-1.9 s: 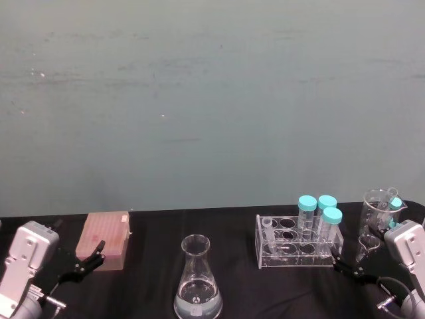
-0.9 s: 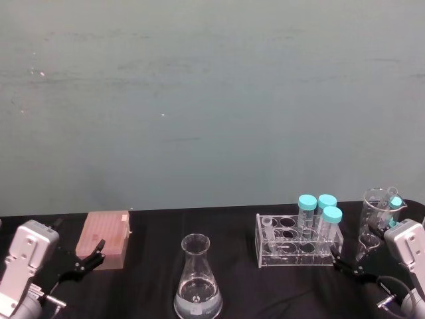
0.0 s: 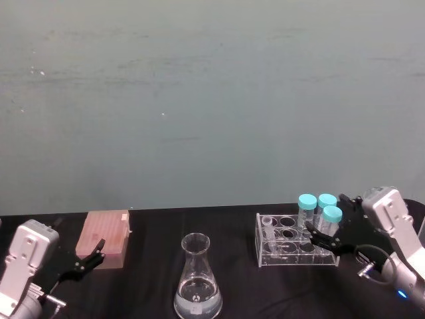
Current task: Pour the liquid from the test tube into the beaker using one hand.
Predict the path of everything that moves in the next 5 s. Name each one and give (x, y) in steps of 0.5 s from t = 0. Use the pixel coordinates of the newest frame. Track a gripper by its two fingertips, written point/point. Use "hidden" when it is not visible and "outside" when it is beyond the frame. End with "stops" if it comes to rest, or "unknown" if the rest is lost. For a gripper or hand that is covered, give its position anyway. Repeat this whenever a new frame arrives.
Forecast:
right gripper: (307, 225)/(341, 197) (284, 228)/(314, 198) (267, 231)/(294, 201) (261, 232)/(288, 203) (259, 230)/(284, 202) (256, 232)/(281, 203) (253, 235)/(278, 205) (254, 235)/(278, 207) (254, 236)/(278, 208) (256, 233)/(276, 212) (261, 228)/(274, 217)

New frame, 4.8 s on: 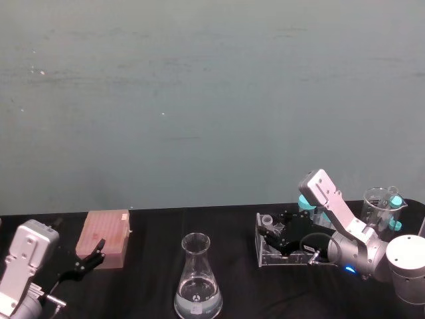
small clear test tube: (270, 235) (272, 232) (272, 225) (274, 213) (276, 197) (266, 193) (255, 195) (243, 202) (233, 208) (225, 212) (224, 213)
right gripper: (260, 229)/(274, 217) (264, 226)/(274, 218) (263, 220)/(274, 212) (264, 207)/(275, 200) (267, 190)/(278, 183) (254, 187)/(263, 178) (238, 191)/(247, 180) (225, 200)/(232, 189) (215, 209)/(221, 196) (211, 215)/(214, 202) (211, 219)/(212, 206)

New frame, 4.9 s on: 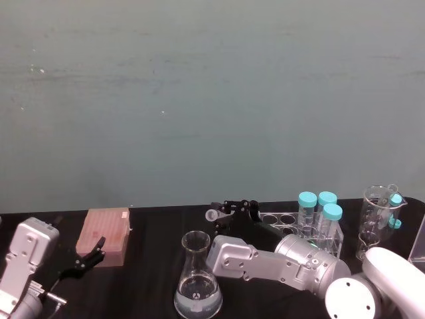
small clear test tube: (224, 213) (221, 214) (218, 212) (218, 210) (217, 208) (216, 207) (216, 206) (216, 205) (216, 204) stops
right gripper: (211, 219)/(212, 205) (212, 222)/(209, 209) (212, 223)/(207, 210) (213, 221)/(207, 209) (213, 218)/(205, 207) (212, 217)/(203, 207) stops

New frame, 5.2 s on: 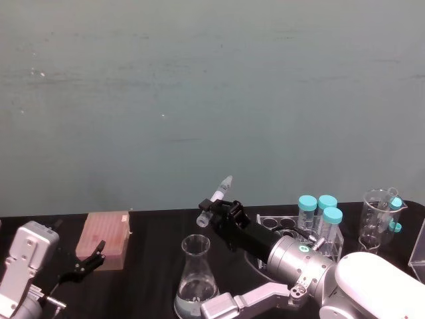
small clear test tube: (214, 201) (218, 197) (249, 194) (270, 195) (282, 201) (279, 203) (276, 204) (273, 207) (271, 212) (271, 217) (272, 222)
right gripper: (212, 213)/(201, 204) (214, 207)/(205, 197) (237, 195)/(239, 181) (259, 189)/(270, 182) (273, 193)/(285, 189) (270, 195)/(282, 191) (267, 196)/(279, 192) (264, 200)/(276, 195) (262, 206)/(274, 201) (262, 211)/(274, 206) (263, 216)/(275, 211)

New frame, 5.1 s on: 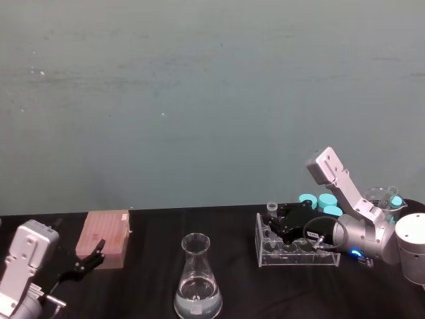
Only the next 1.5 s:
small clear test tube: (272, 223) (271, 226) (270, 229) (269, 231)
right gripper: (263, 217)/(275, 212) (260, 220)/(276, 208) (257, 223)/(277, 203) (254, 227)/(278, 199)

